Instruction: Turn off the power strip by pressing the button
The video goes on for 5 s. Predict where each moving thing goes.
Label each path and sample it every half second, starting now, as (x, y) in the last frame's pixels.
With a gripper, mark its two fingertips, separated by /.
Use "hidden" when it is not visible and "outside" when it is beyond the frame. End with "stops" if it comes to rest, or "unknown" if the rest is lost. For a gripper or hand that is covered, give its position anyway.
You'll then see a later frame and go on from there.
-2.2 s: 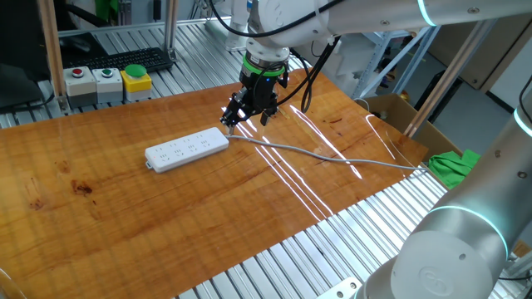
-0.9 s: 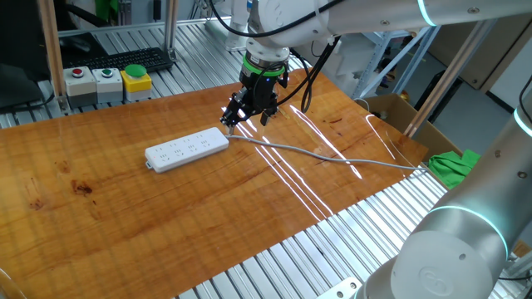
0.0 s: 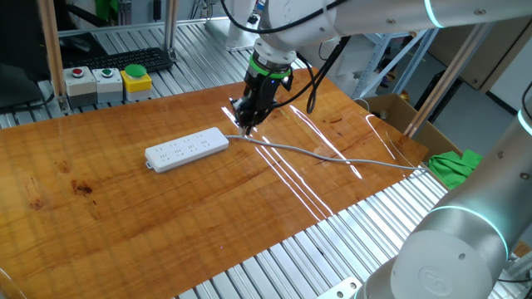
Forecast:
gripper: (240, 136)/(248, 134) (236, 136)/(236, 136) (225, 132)/(229, 131) (220, 126)/(226, 125) stops

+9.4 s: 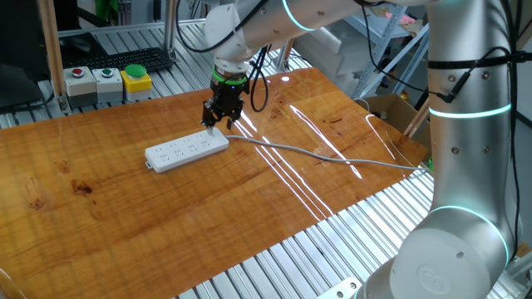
gripper: (211, 133)/(228, 128) (212, 134)/(229, 129) (211, 133)/(228, 129) (211, 133)/(228, 129) (202, 131)/(220, 127) (192, 121)/(210, 117) (190, 117)/(207, 113) (200, 119)/(217, 114) (213, 125)/(230, 120) stops

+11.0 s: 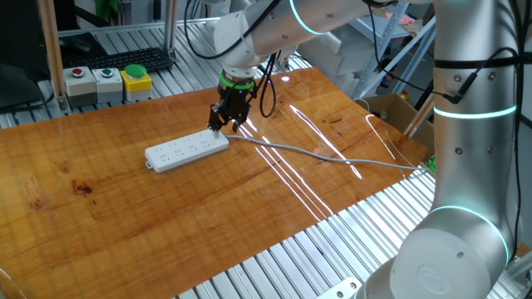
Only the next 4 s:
gripper: (217, 137)/(234, 132) (217, 138)/(233, 133) (216, 138)/(233, 133) (217, 136)/(234, 131) (214, 139)/(231, 134) (215, 138)/(232, 134) (219, 127)/(236, 123) (220, 124)/(238, 120) (220, 126)/(231, 123)

